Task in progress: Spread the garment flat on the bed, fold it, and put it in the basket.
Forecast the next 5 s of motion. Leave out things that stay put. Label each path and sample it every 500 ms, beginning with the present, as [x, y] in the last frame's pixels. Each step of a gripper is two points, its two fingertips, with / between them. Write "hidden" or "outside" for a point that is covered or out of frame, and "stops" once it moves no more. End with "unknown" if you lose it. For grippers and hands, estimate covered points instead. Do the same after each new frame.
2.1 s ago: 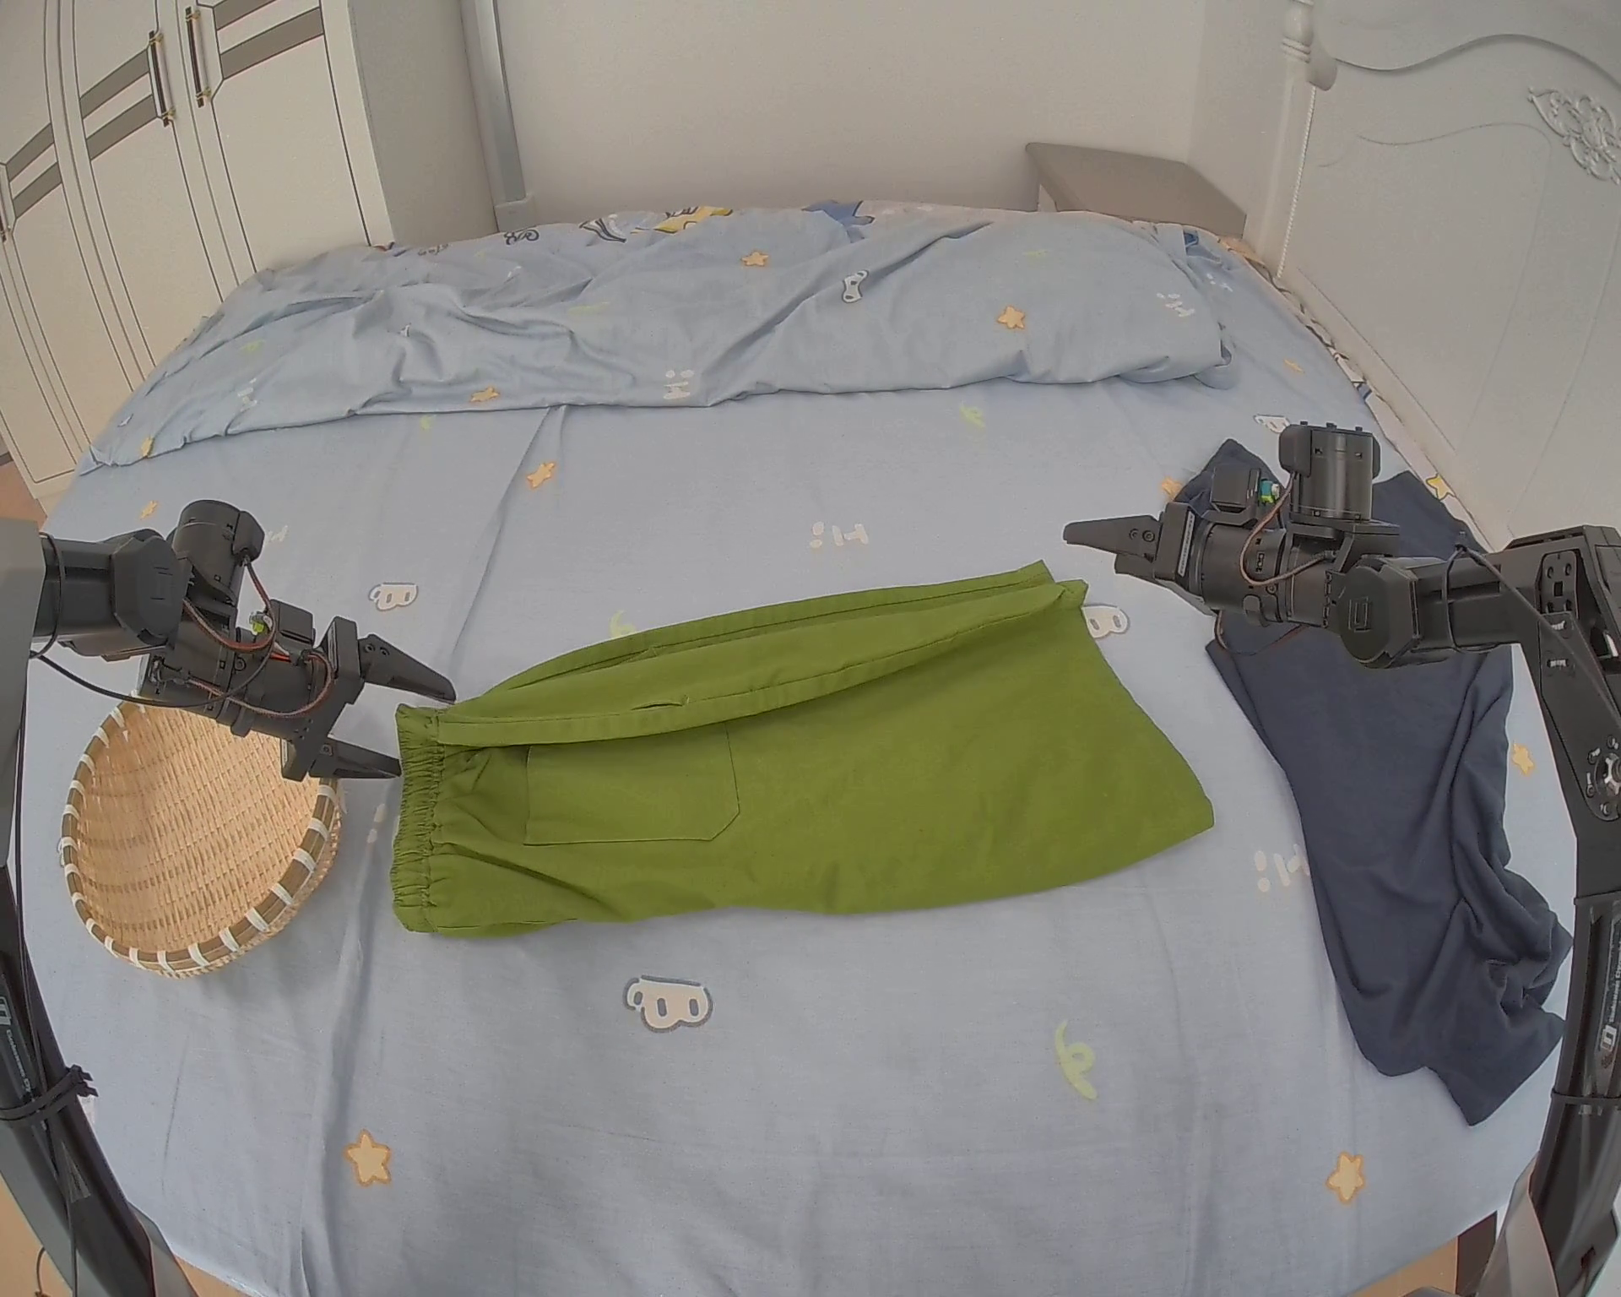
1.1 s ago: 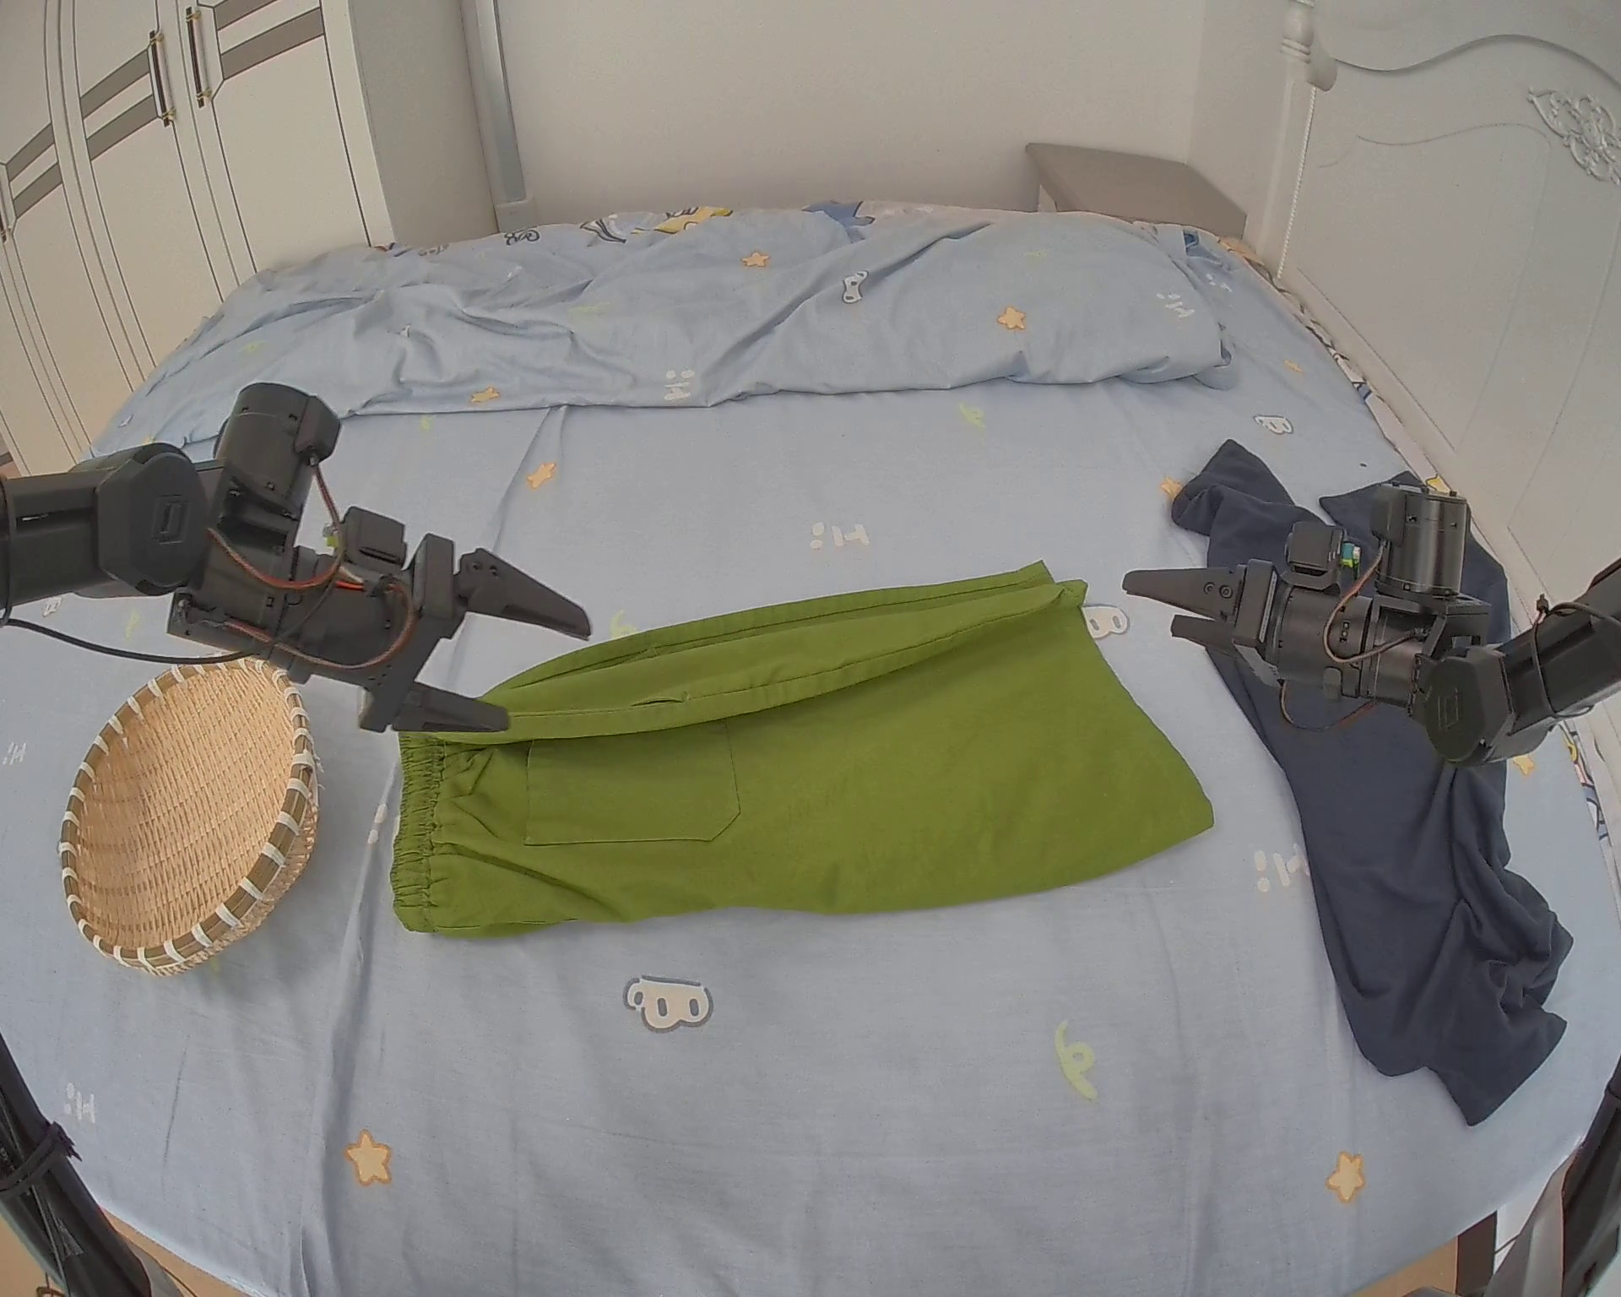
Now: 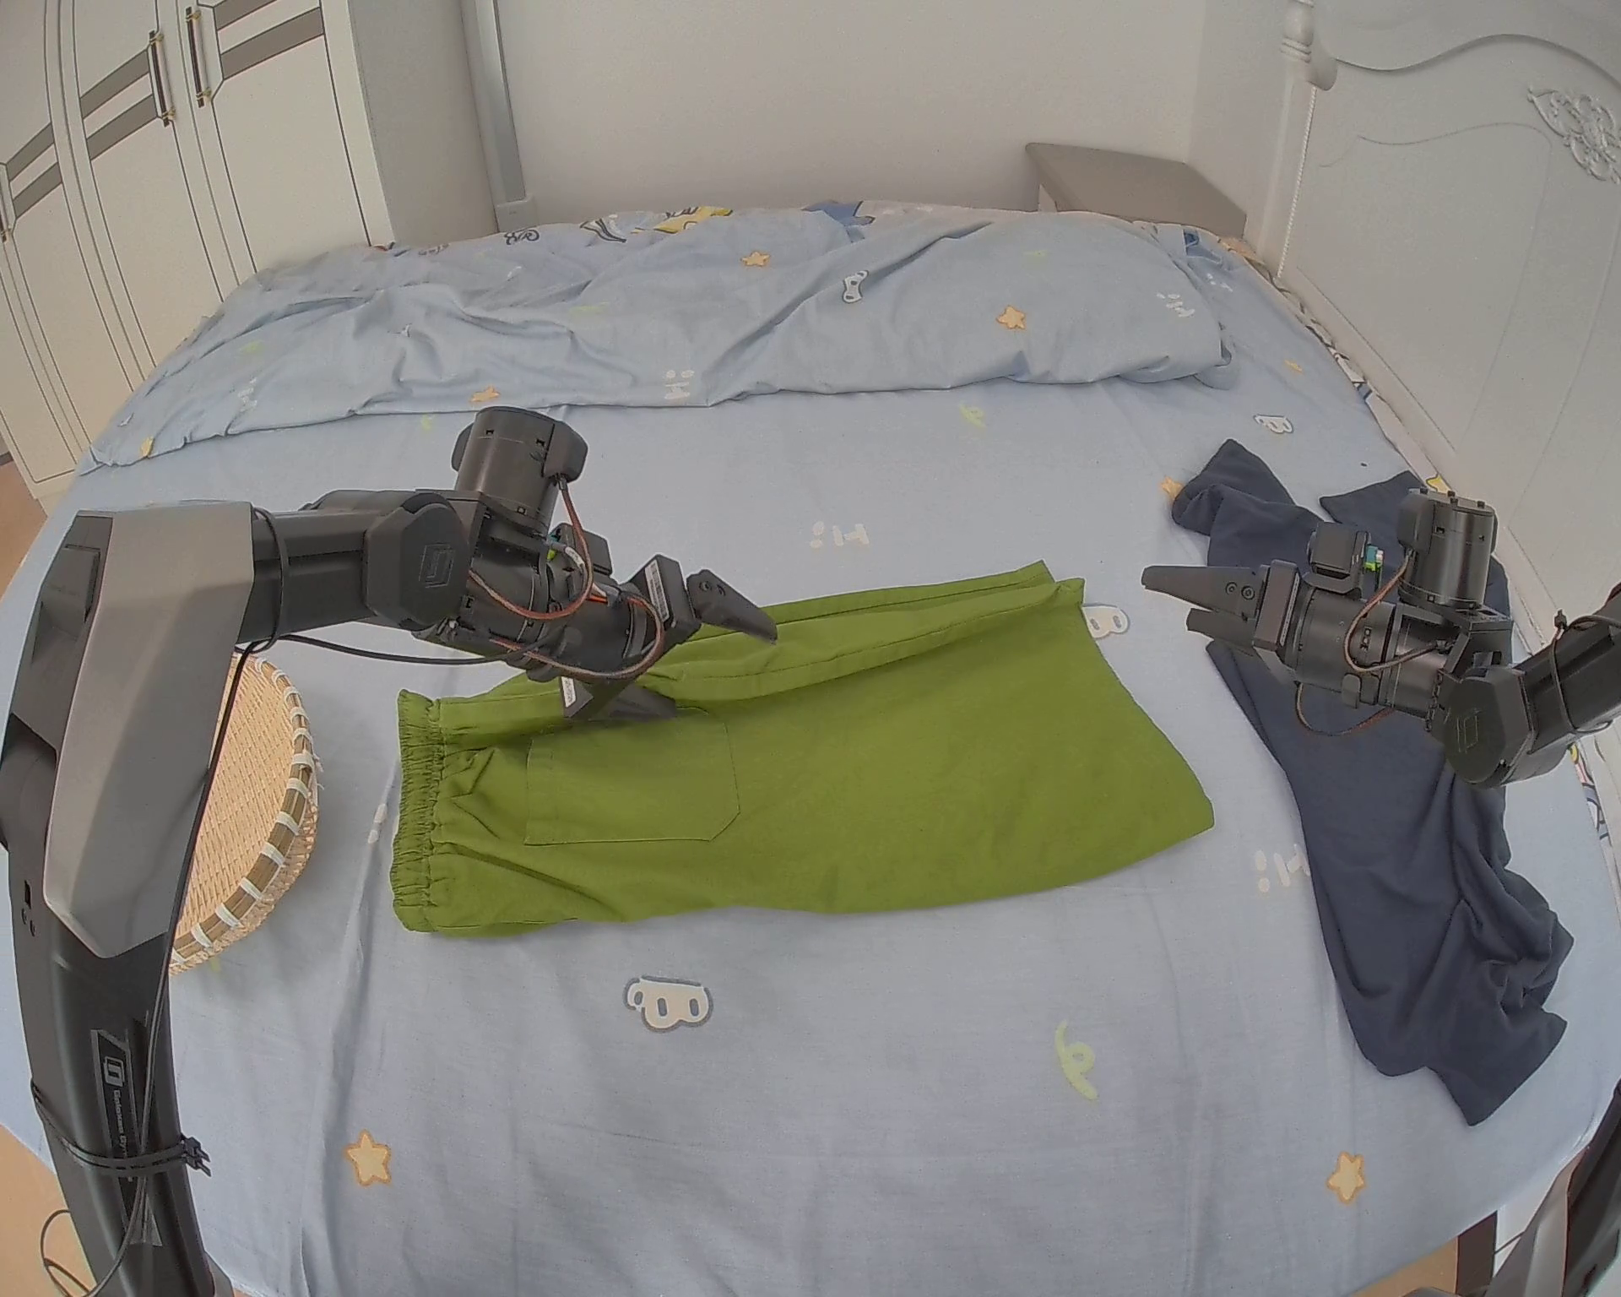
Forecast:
robot's left gripper: [668, 696]/[761, 624] [652, 629]/[733, 550] [591, 561]/[667, 464] [508, 671]/[575, 565] [399, 798]/[440, 714] [400, 855]/[447, 785] [408, 852]/[455, 786] [457, 840]/[506, 777] [478, 809]/[485, 799] [457, 787]/[464, 776] [454, 782]/[461, 771]
robot's right gripper: [1139, 583]/[1181, 622] [1137, 584]/[1180, 623] [1141, 581]/[1183, 620] [1159, 560]/[1199, 600] [1160, 556]/[1200, 596] [1154, 560]/[1194, 600] [1146, 567]/[1187, 607] [1145, 568]/[1185, 607] [1141, 599]/[1185, 636] [1113, 665]/[1175, 690] [1059, 723]/[1122, 745]

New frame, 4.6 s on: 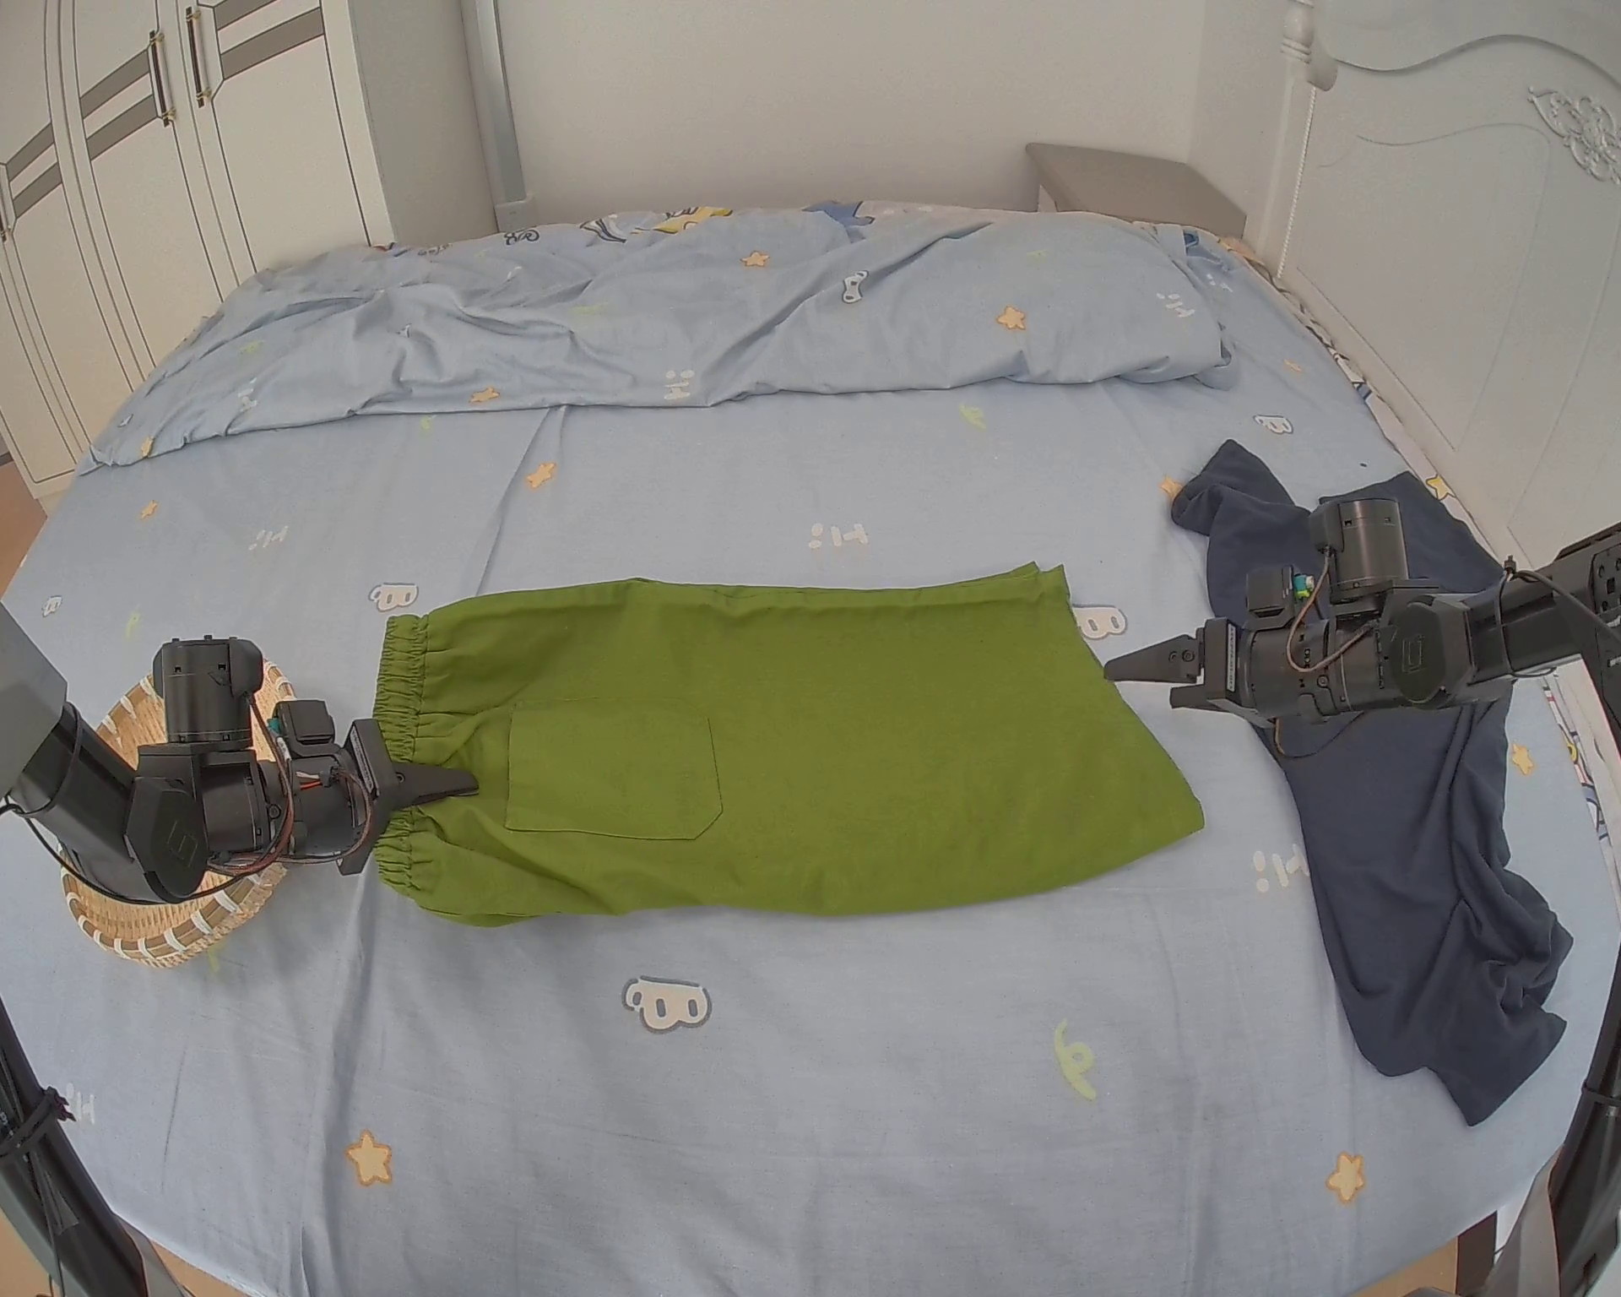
green shorts: [767, 747] [767, 747] [768, 747] [769, 747] [775, 782] [790, 888] [810, 1026] [767, 1049] [658, 1061] [653, 1054] [687, 1062]
robot's left gripper: [456, 785]/[462, 774] [454, 781]/[461, 771] [454, 782]/[461, 771] [454, 783]/[460, 773] [440, 839]/[448, 827] [414, 916]/[422, 907] [406, 1057]/[415, 1050] [374, 1074]/[383, 1069] [255, 1035]/[266, 1030] [291, 978]/[305, 977] [358, 1023]/[375, 1029]
robot's right gripper: [1099, 677]/[1162, 700] [1052, 731]/[1113, 755] [1046, 747]/[1095, 774] [1087, 745]/[1092, 749] [1119, 755]/[1124, 760] [1177, 936]/[1181, 939] [1195, 1081]/[1199, 1081] [1180, 1103]/[1219, 1098] [1235, 880]/[1261, 907] [1281, 780]/[1298, 816] [1289, 771]/[1305, 808]

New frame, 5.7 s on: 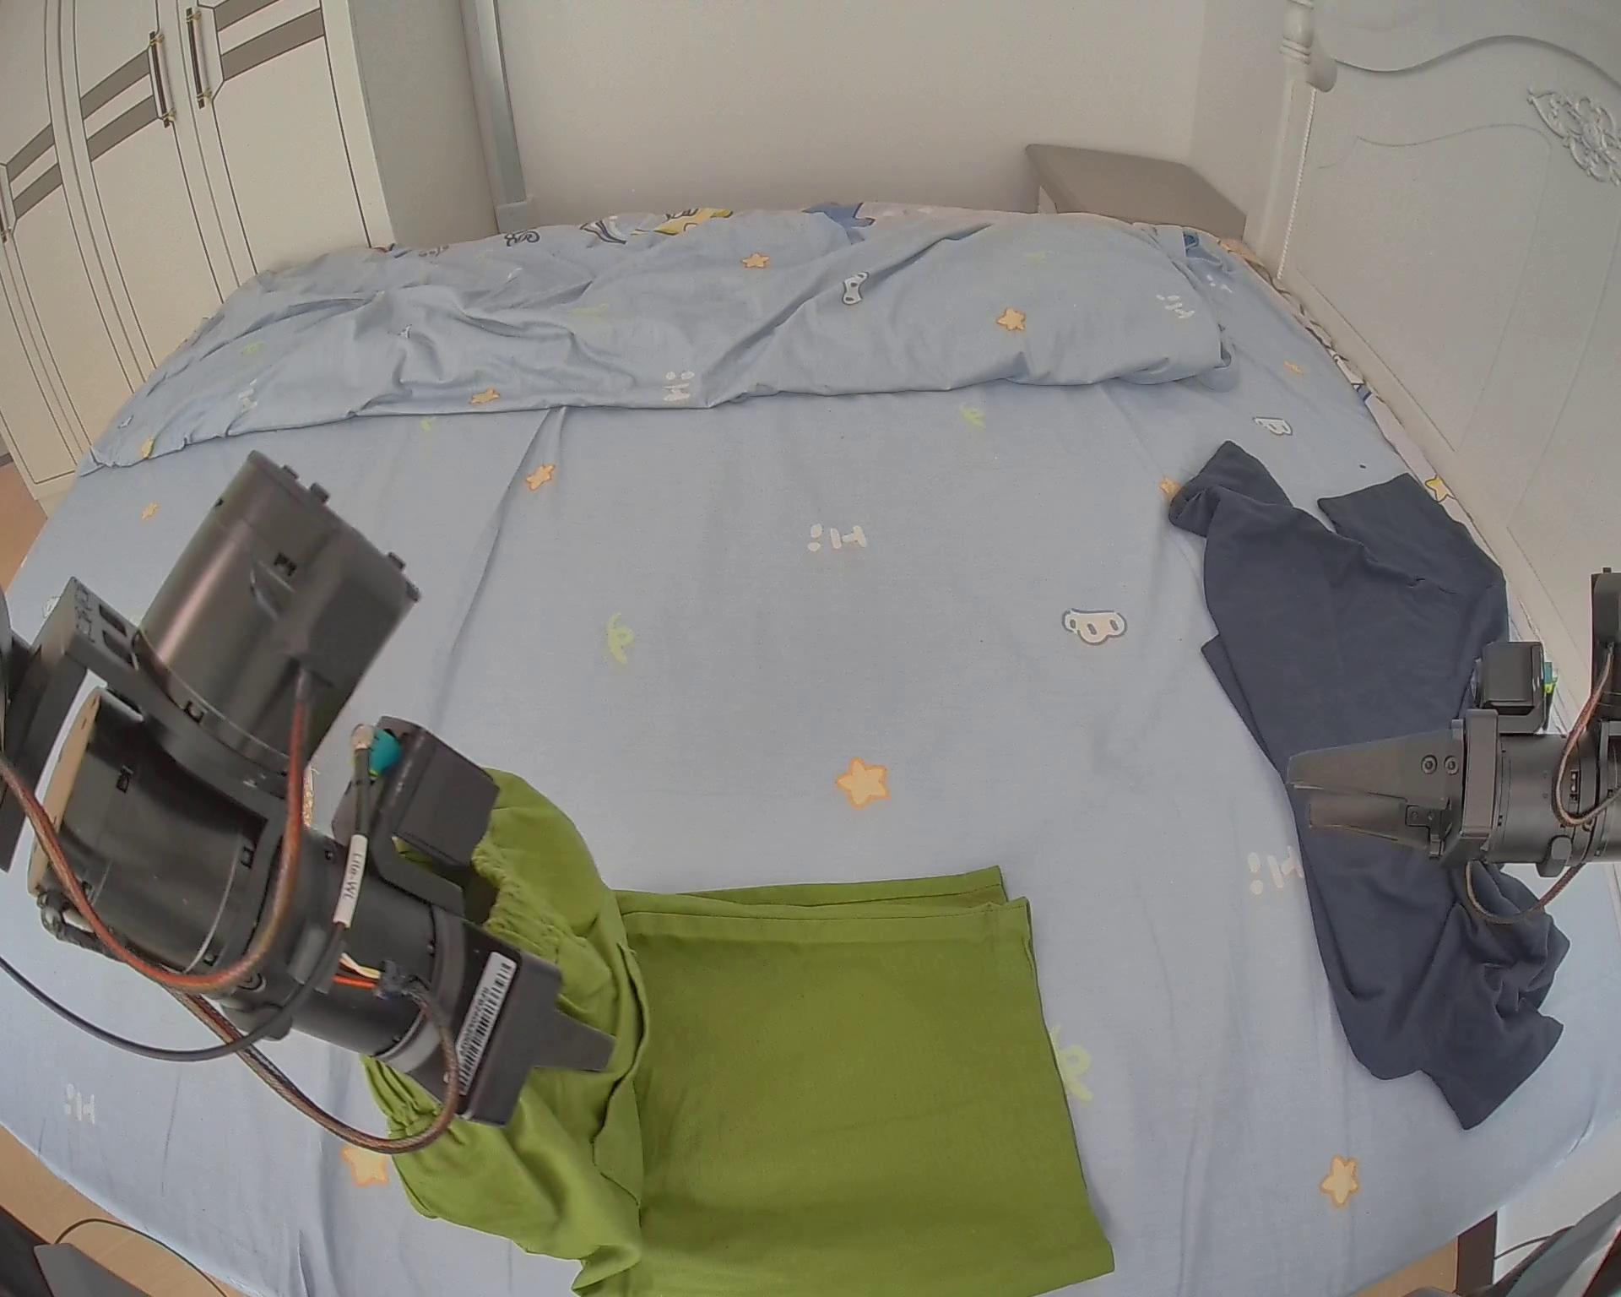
green shorts: [750, 1072] [801, 1069] [829, 1079] [840, 1087] stops
robot's left gripper: [577, 1024]/[602, 1037] [775, 1032]/[802, 1045] [871, 1092]/[897, 1107] [915, 1124]/[940, 1139] [877, 1075]/[1043, 1159] [920, 1001]/[1101, 1030] [992, 989]/[1161, 976] [943, 881]/[1094, 810] [674, 976]/[794, 913] [569, 968]/[657, 905] [576, 985]/[664, 924]
robot's right gripper: [1285, 774]/[1302, 811] [1282, 779]/[1300, 815] [1283, 776]/[1301, 812] [1277, 781]/[1296, 818] [1276, 781]/[1296, 818] [1277, 781]/[1296, 818] [1276, 785]/[1294, 821] [1182, 929]/[1200, 927] [1024, 1094]/[1076, 1040] [877, 1155]/[958, 1076] [875, 1131]/[956, 1041]

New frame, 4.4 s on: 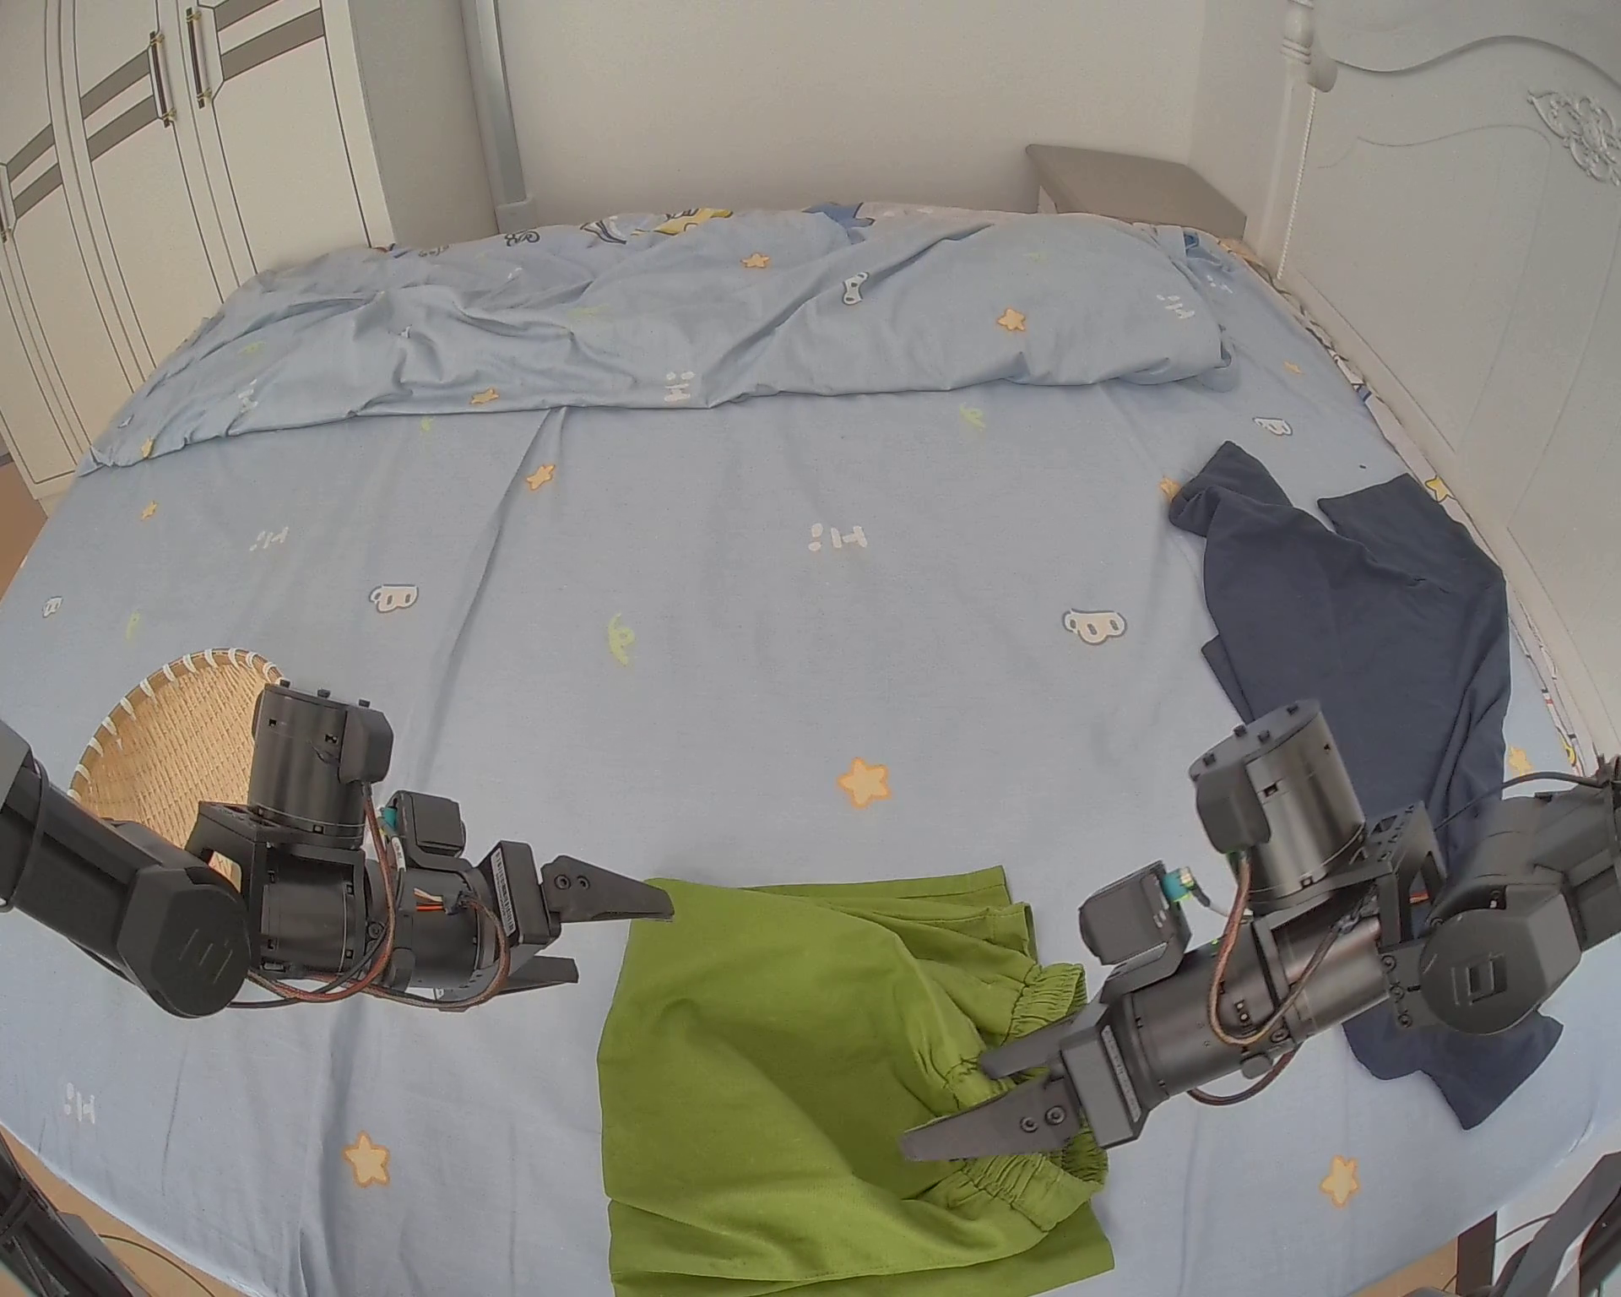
green shorts: [851, 1092] [851, 1092] [851, 1092] [851, 1091] [857, 1085] [859, 1084] [859, 1084] [860, 1083] [866, 1081] [837, 1053] [745, 986]
robot's left gripper: [571, 961]/[659, 897] [573, 984]/[661, 922] [589, 991]/[676, 930] [599, 1024]/[681, 973] [613, 1072]/[689, 1043] [639, 1099]/[717, 1075] [682, 1114]/[764, 1095] [703, 1102]/[785, 1077] [734, 1091]/[811, 1067] [751, 1085]/[759, 1082] [681, 957]/[690, 950]
robot's right gripper: [901, 1144]/[978, 1066] [866, 1126]/[949, 1042] [855, 1220]/[935, 1116] [844, 1206]/[937, 1120] [948, 1045]/[1030, 1002] [990, 1040]/[1056, 985] [954, 1269]/[1016, 1174] outside/[1060, 1254] [1047, 1280]/[1106, 1205] [1180, 978]/[1215, 955] [1320, 745]/[1328, 777]

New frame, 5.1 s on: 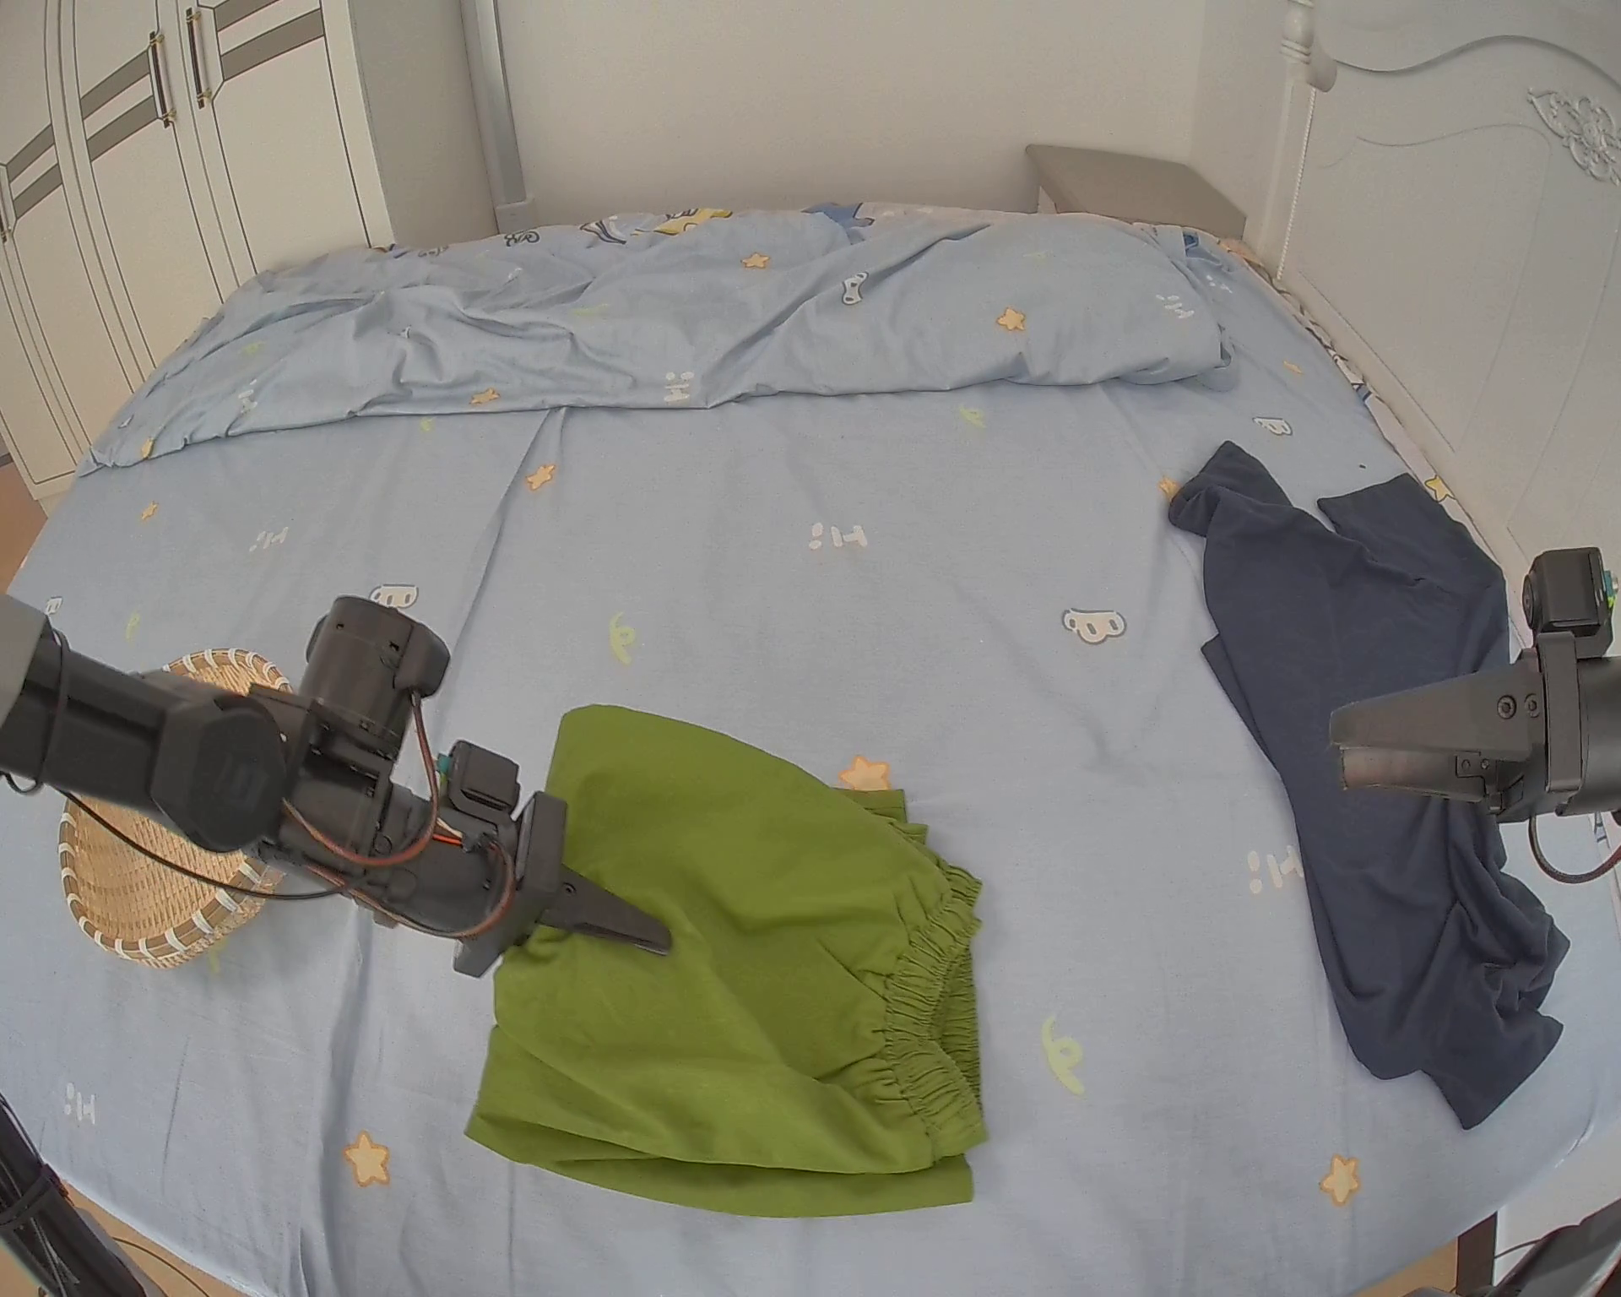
green shorts: [727, 973] [641, 888] [635, 875] [630, 867] [575, 792] [437, 695] [409, 721] [421, 779] [427, 810] stops
robot's left gripper: [651, 933]/[660, 926] [576, 822]/[584, 814] [582, 813]/[590, 806] [598, 837]/[606, 833] [538, 772]/[546, 769] [339, 603]/[344, 598] [313, 700]/[321, 696] [331, 799]/[340, 796] [344, 849]/[353, 846] [271, 851]/[373, 830] [125, 791]/[238, 776]
robot's right gripper: [1330, 732]/[1336, 769] [1335, 707]/[1346, 754] [1332, 709]/[1344, 757] [1332, 711]/[1343, 758] [1333, 712]/[1343, 758] [1337, 710]/[1345, 756] [1344, 707]/[1351, 753] [1348, 707]/[1354, 753] [1347, 710]/[1353, 755] [1347, 711]/[1352, 756] [1428, 782]/[1410, 795]

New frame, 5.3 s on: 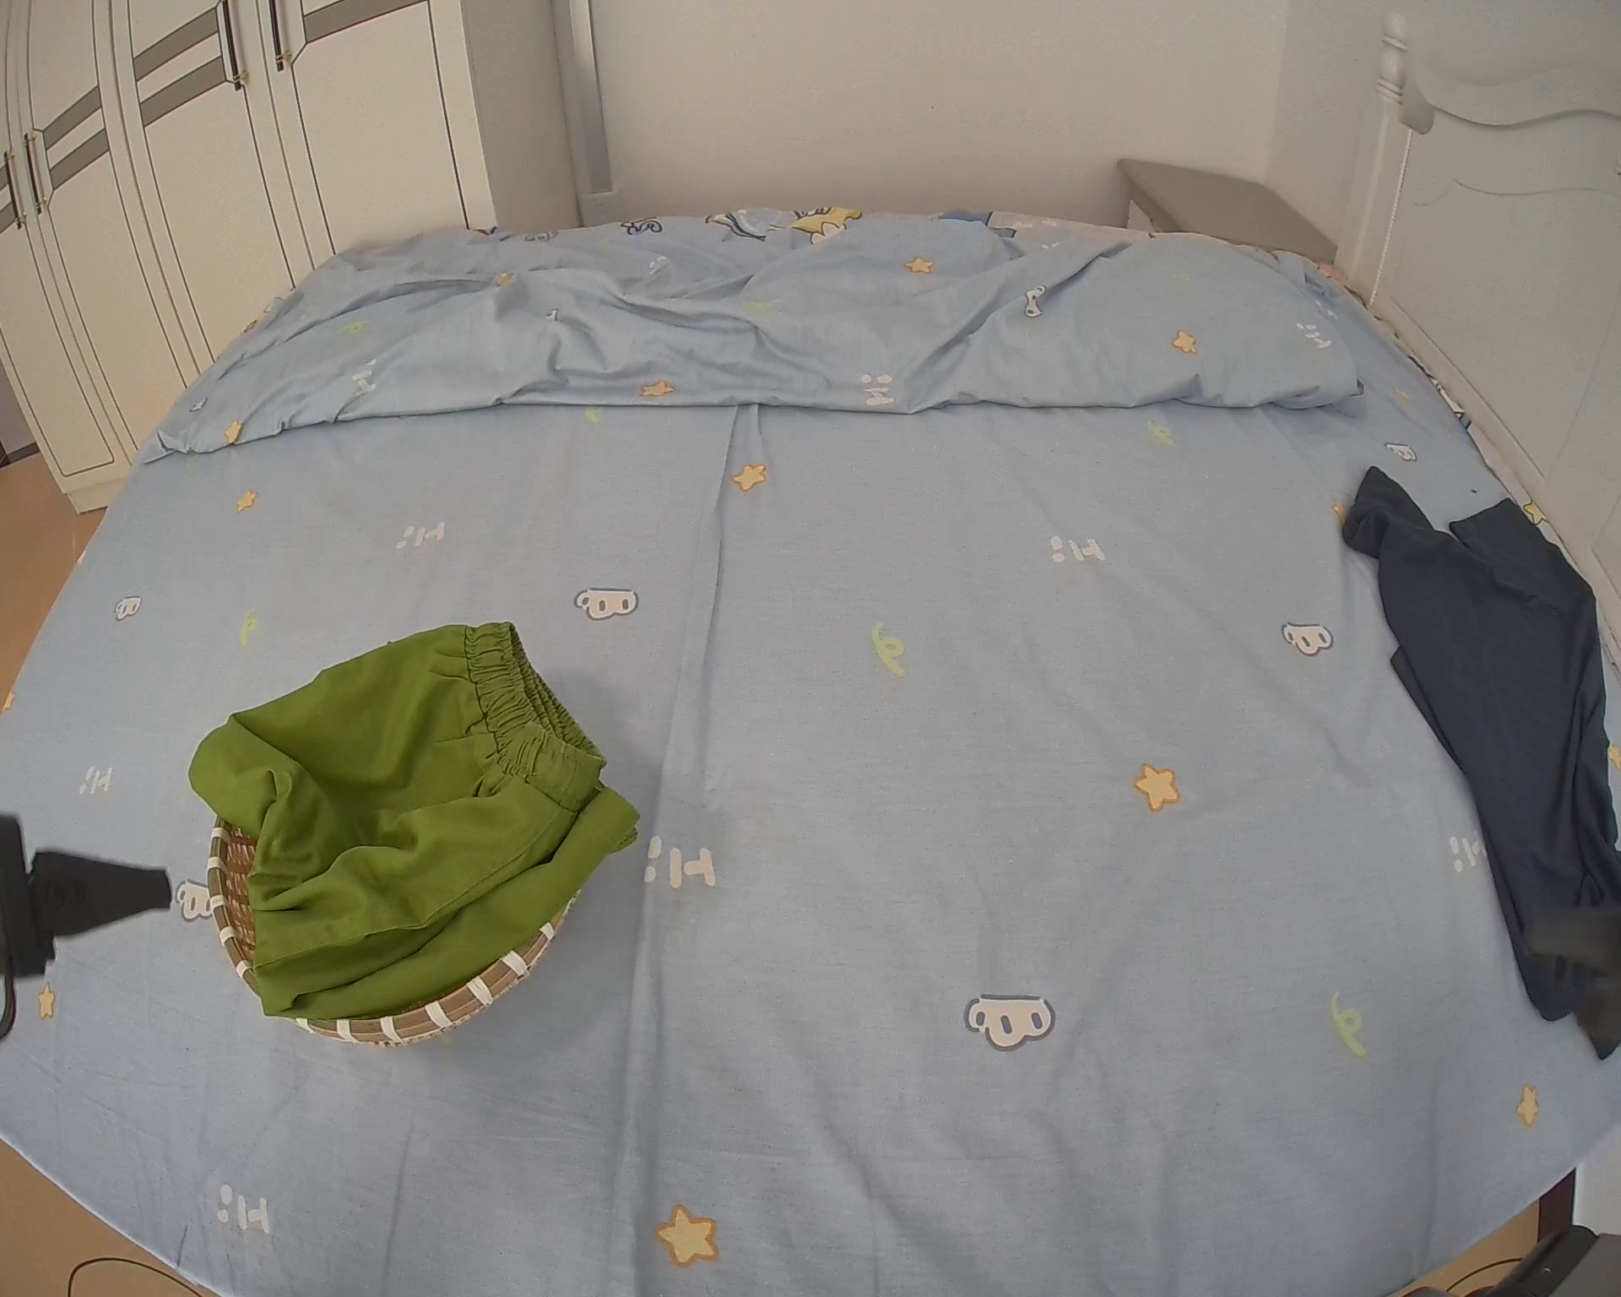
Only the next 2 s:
robot's left gripper: [57, 872]/[157, 866] [73, 1157]/[156, 1193] [61, 1085]/[165, 1145] [68, 1087]/[179, 1143] [67, 1086]/[177, 1142]
robot's right gripper: [1574, 1007]/[1523, 930] outside/[1543, 1170] [1498, 1187]/[1561, 1112] [1571, 1051]/outside [1533, 1079]/[1616, 1023]

